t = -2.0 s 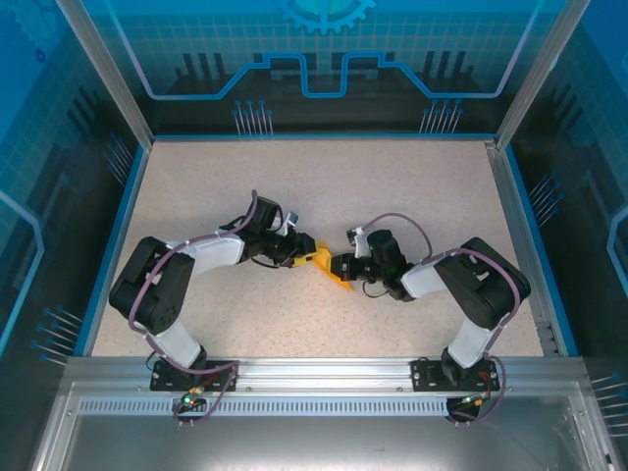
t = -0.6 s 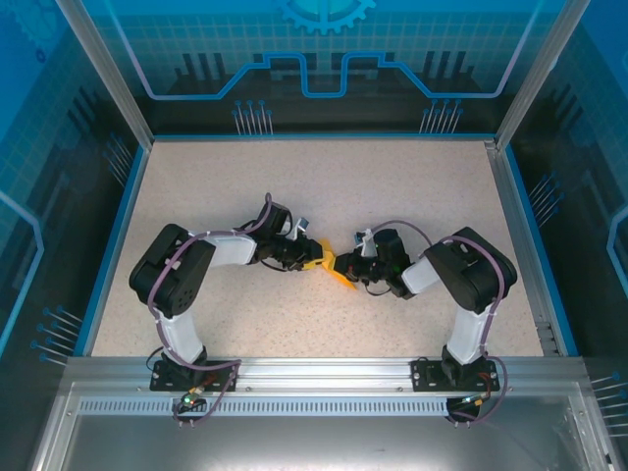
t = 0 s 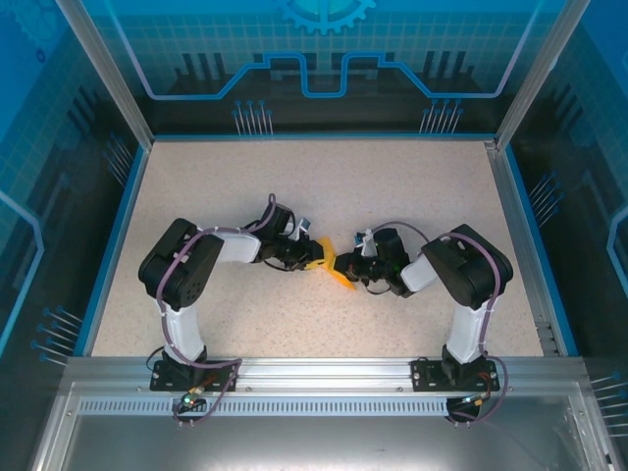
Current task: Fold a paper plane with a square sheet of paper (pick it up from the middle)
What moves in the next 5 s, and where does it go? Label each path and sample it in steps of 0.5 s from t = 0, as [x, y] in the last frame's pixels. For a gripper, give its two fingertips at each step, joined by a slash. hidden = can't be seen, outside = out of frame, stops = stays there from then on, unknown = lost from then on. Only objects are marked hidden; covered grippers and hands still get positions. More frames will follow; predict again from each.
robot's right gripper: [330, 266]/[330, 266] [330, 266]/[330, 266] [329, 265]/[330, 266] [334, 273]/[339, 275] [335, 275]/[338, 275] [339, 276]/[339, 276] [339, 276]/[339, 276] [339, 275]/[339, 275] [339, 276]/[339, 276] [342, 276]/[344, 277] [344, 284]/[344, 284]

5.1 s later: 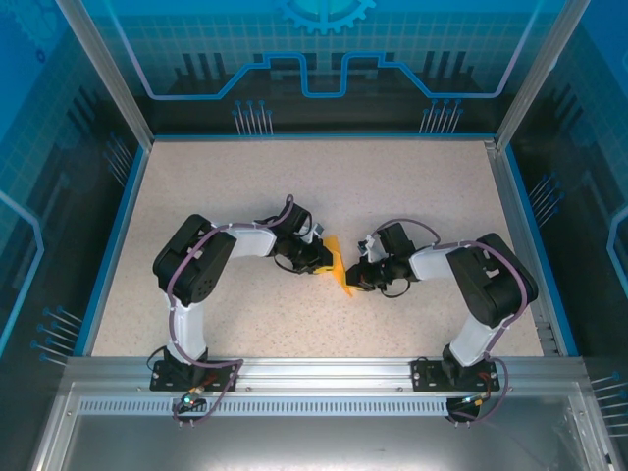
robot's right gripper: [343, 284]/[344, 284] [346, 279]/[350, 280] [334, 282]/[336, 282] [337, 286]/[339, 286] [339, 288]/[341, 288] [339, 289]/[341, 289] [344, 293]/[346, 294] [351, 295]/[354, 295] [340, 283]/[341, 283] stops

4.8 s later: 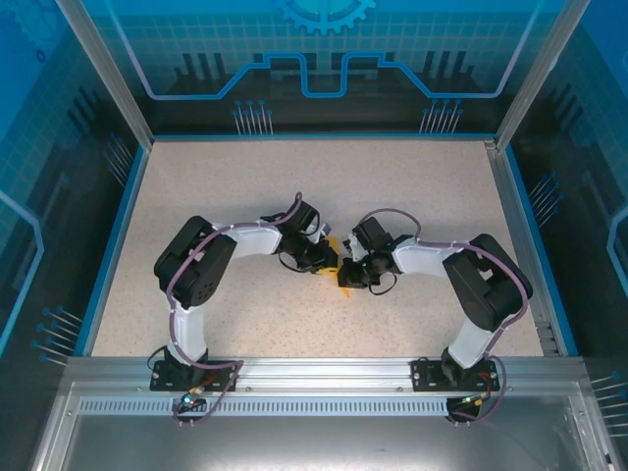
robot's left gripper: [333, 270]/[337, 269] [327, 261]/[332, 261] [317, 249]/[321, 249] [313, 245]/[317, 244] [297, 230]/[301, 229] [311, 231]/[314, 230] [322, 252]/[324, 251] stops
robot's right gripper: [340, 285]/[341, 285] [340, 286]/[342, 286] [341, 286]/[342, 286] [340, 286]/[340, 286] [339, 286]/[340, 286] [339, 286]/[340, 286] [338, 284]/[339, 284] [323, 265]/[324, 265] [326, 271]/[326, 271] [335, 281]/[335, 281] [344, 291]/[344, 291]

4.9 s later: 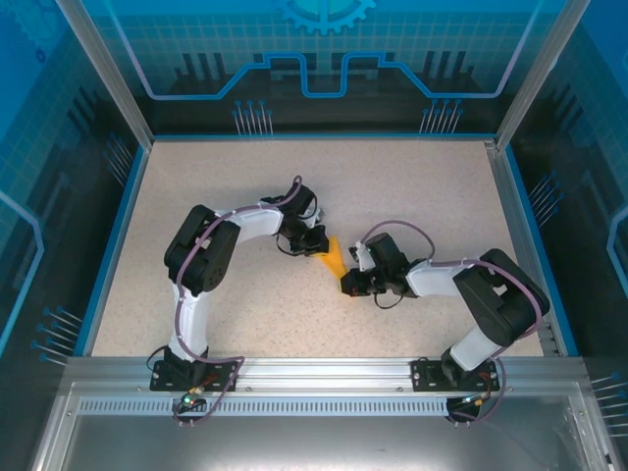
orange paper plane: [332, 260] [334, 260] [333, 261] [333, 261] [333, 261] [333, 261] [334, 256] [347, 241] [348, 254] [340, 259] [341, 259]
robot's left gripper: [323, 254]/[325, 254] [324, 254]/[326, 254] [319, 240]/[331, 238] [327, 251]/[348, 253] [322, 258]/[337, 260] [320, 264]/[332, 264] [325, 261]/[327, 260] [336, 242]/[337, 242] [336, 256]/[336, 256] [330, 262]/[330, 262] [329, 262]/[329, 262]
robot's right gripper: [342, 289]/[342, 289] [355, 301]/[357, 301] [364, 266]/[384, 270] [373, 268]/[397, 275] [376, 274]/[402, 281] [374, 273]/[399, 280] [374, 272]/[398, 280] [372, 257]/[395, 266] [354, 259]/[369, 264] [335, 247]/[348, 250] [334, 252]/[352, 256]

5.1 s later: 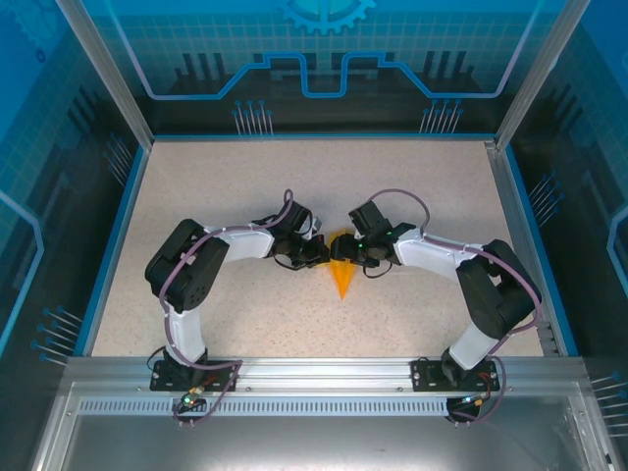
orange paper plane: [341, 259] [341, 259] [340, 260] [340, 260] [341, 259] [340, 259] [339, 258] [339, 259] [337, 253] [331, 232] [327, 217]
robot's left gripper: [329, 262]/[329, 262] [328, 263]/[328, 263] [328, 263]/[328, 263] [328, 263]/[328, 263] [324, 262]/[328, 259] [323, 263]/[327, 261] [310, 258]/[319, 254] [274, 261]/[293, 251] [263, 261]/[289, 248] [248, 258]/[277, 242] [244, 259]/[273, 244]
robot's right gripper: [335, 254]/[353, 258] [335, 261]/[355, 264] [333, 272]/[353, 275] [332, 275]/[350, 278] [334, 272]/[349, 275] [339, 269]/[346, 270] [337, 268]/[345, 269] [343, 270]/[346, 270] [341, 269]/[344, 270] [329, 234]/[332, 234] [326, 232]/[333, 232]

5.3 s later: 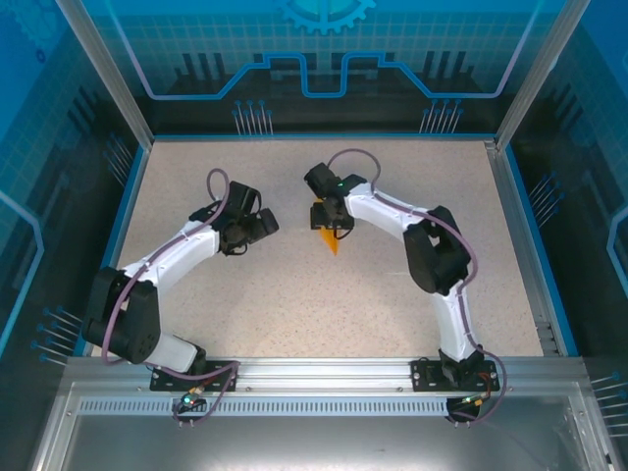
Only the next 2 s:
robot's left gripper: [238, 241]/[268, 226] [200, 218]/[234, 203] [183, 237]/[216, 226] [200, 221]/[233, 218] [203, 223]/[235, 220]
robot's right gripper: [319, 224]/[339, 224] [389, 199]/[426, 206] [430, 233]/[465, 240] [414, 217]/[449, 217] [410, 219]/[444, 217]

